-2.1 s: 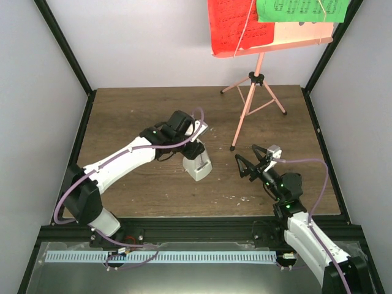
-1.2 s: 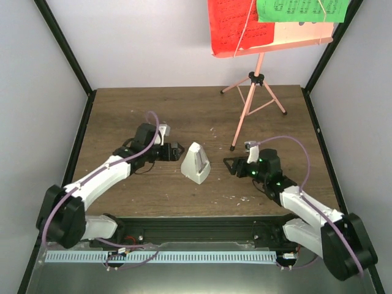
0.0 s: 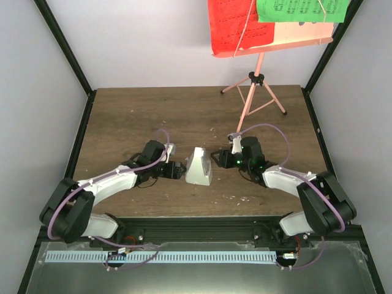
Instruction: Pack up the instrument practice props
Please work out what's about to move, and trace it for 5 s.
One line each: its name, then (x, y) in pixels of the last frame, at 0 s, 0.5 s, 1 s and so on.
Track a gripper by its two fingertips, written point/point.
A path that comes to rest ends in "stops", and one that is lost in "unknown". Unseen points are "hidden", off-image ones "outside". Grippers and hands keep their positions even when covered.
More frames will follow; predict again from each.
white metronome: (198, 168) (198, 168) (198, 168) (198, 169) (198, 172) (198, 172) (195, 168) (192, 163) stops
robot's left gripper: (172, 168)/(186, 170) (175, 138)/(191, 153) (190, 138)/(198, 162) (200, 144)/(204, 164) (198, 154)/(202, 167) (197, 155)/(203, 170) (192, 150)/(198, 158) (188, 145)/(194, 152) (188, 145)/(194, 152) (187, 144)/(194, 151) (192, 150)/(200, 165)
robot's right gripper: (211, 155)/(220, 154) (218, 160)/(230, 157) (218, 163)/(232, 160) (217, 167)/(231, 163) (217, 167)/(231, 163) (217, 168)/(230, 164) (215, 171)/(228, 162) (196, 183)/(209, 169) (195, 182)/(209, 169) (198, 179)/(207, 170) (200, 179)/(215, 165)

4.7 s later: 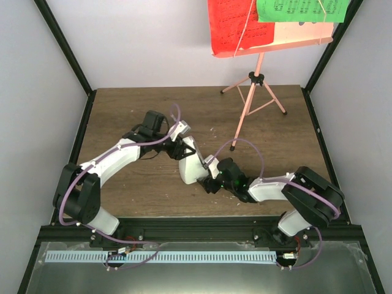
white metronome: (192, 162) (194, 166) (195, 169) (174, 168) (164, 166) (158, 162) (138, 153) (125, 147) (117, 144) stops
robot's left gripper: (188, 145)/(195, 152) (189, 145)/(199, 164) (157, 122)/(175, 139) (151, 127)/(171, 141) (163, 142)/(178, 150) (190, 168)/(204, 174) (165, 170)/(181, 173) (141, 158)/(157, 156) (134, 146)/(149, 141) (136, 105)/(153, 108) (119, 137)/(140, 138)
robot's right gripper: (197, 180)/(208, 170) (205, 175)/(222, 163) (214, 171)/(224, 169) (178, 182)/(185, 176) (180, 178)/(190, 169) (228, 163)/(246, 161) (231, 164)/(251, 165) (231, 164)/(251, 165) (232, 164)/(252, 165) (246, 107)/(266, 107) (248, 71)/(268, 65)

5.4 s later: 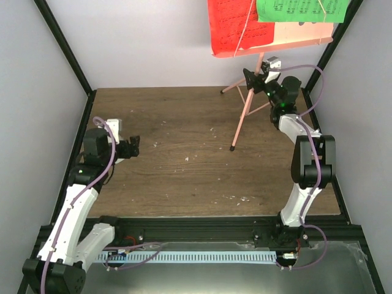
pink music stand: (267, 50) (266, 51) (264, 53) (250, 57) (233, 60) (215, 62) (196, 63) stops
green music sheet: (302, 11) (301, 12) (299, 14) (287, 21) (270, 26) (250, 30) (225, 30) stops
red music sheet: (241, 25) (239, 25) (236, 29) (217, 33) (198, 35) (177, 36) (153, 37) (157, 36) (154, 38) stops
robot's left gripper: (117, 137)/(139, 137) (117, 137)/(140, 138) (118, 137)/(141, 138) (119, 137)/(141, 138) (120, 137)/(142, 138) (120, 138)/(142, 139) (120, 138)/(142, 139) (121, 138)/(143, 139) (122, 139)/(143, 140) (119, 139)/(141, 139) (102, 136)/(127, 135)
robot's right gripper: (245, 69)/(260, 62) (252, 59)/(257, 56) (253, 65)/(257, 63) (240, 74)/(244, 73) (228, 79)/(233, 78) (207, 85)/(212, 85) (192, 86)/(197, 85) (193, 86)/(197, 86) (189, 87)/(200, 86) (184, 100)/(209, 93) (210, 125)/(233, 111)

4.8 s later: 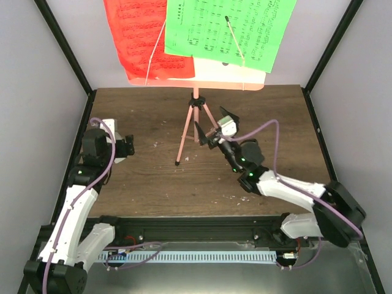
green music sheet: (227, 31) (227, 31) (227, 31) (227, 31) (227, 31) (227, 31) (230, 34) (233, 38) stops
robot's left gripper: (109, 137)/(132, 136) (106, 131)/(127, 131) (140, 92)/(151, 98) (166, 80)/(174, 83) (168, 58)/(176, 59) (168, 54)/(176, 54) (174, 47)/(174, 47) stops
robot's right gripper: (195, 122)/(220, 108) (258, 119)/(280, 120) (275, 90)/(290, 82) (245, 72)/(255, 60) (233, 59)/(245, 49) (231, 53)/(245, 44) (225, 40)/(235, 34) (225, 34)/(225, 34) (226, 38)/(227, 37) (223, 39)/(228, 36) (225, 53)/(233, 49)

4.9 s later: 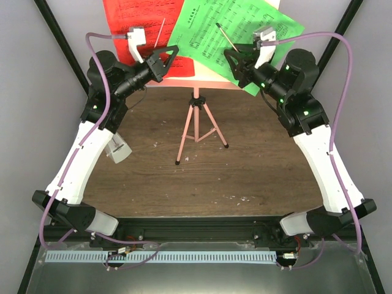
green music sheet: (233, 39) (234, 41) (216, 42) (199, 43) (182, 121) (177, 158) (160, 175) (150, 183) (146, 187) stops
robot's left gripper: (176, 47)/(176, 47) (176, 48)/(176, 48) (177, 48)/(177, 48) (149, 68)/(149, 68) (145, 138)/(145, 138) (149, 170)/(149, 170) (134, 183)/(134, 183) (122, 196)/(122, 196) (103, 188)/(117, 166) (134, 141)/(149, 134) (183, 134)/(196, 138)
robot's right gripper: (225, 52)/(233, 47) (226, 55)/(226, 55) (227, 57)/(227, 57) (229, 55)/(229, 55) (226, 57)/(231, 54) (223, 79)/(244, 64) (235, 94)/(261, 79) (237, 98)/(264, 85) (241, 104)/(269, 93) (241, 121)/(265, 116) (235, 138)/(257, 133)

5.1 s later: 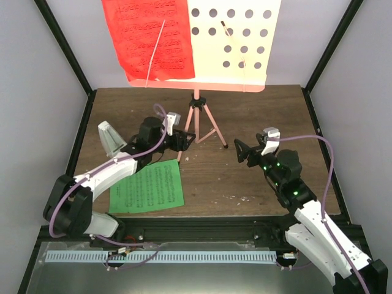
pink music stand: (196, 64) (200, 63) (206, 60) (211, 59) stops
red music sheet: (152, 39) (158, 39) (170, 39) (179, 39) stops
robot's left gripper: (182, 132)/(195, 136) (191, 124)/(195, 125) (207, 118)/(209, 119) (211, 117)/(213, 118) (200, 121)/(216, 127) (152, 126)/(167, 126) (137, 86)/(145, 88) (151, 75)/(159, 78) (155, 68)/(159, 70) (157, 65)/(160, 66) (159, 64)/(159, 64)
robot's right gripper: (235, 140)/(256, 135) (232, 142)/(252, 136) (233, 143)/(252, 138) (232, 144)/(251, 141) (231, 145)/(249, 141) (214, 120)/(227, 111) (204, 76)/(211, 67) (199, 61)/(203, 58) (197, 53)/(199, 51) (191, 51)/(193, 49) (188, 46)/(189, 45)

